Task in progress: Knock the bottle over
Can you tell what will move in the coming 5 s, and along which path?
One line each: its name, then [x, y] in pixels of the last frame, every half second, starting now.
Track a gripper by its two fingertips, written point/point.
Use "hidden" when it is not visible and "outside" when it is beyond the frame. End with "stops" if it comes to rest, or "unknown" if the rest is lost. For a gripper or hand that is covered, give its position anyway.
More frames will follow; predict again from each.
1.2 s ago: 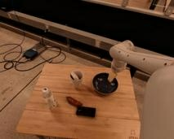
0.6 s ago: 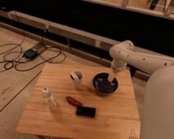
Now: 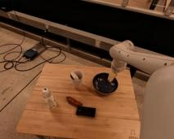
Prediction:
robot's right gripper: [110, 81]/[121, 71] [110, 81]/[121, 71] [110, 80]/[121, 69] [101, 81]/[112, 68] [88, 95]/[96, 77] [75, 105]/[81, 85] [62, 107]/[69, 87] [52, 105]/[60, 86] [48, 103]/[57, 84] [44, 102]/[54, 83] [44, 94]/[52, 76]

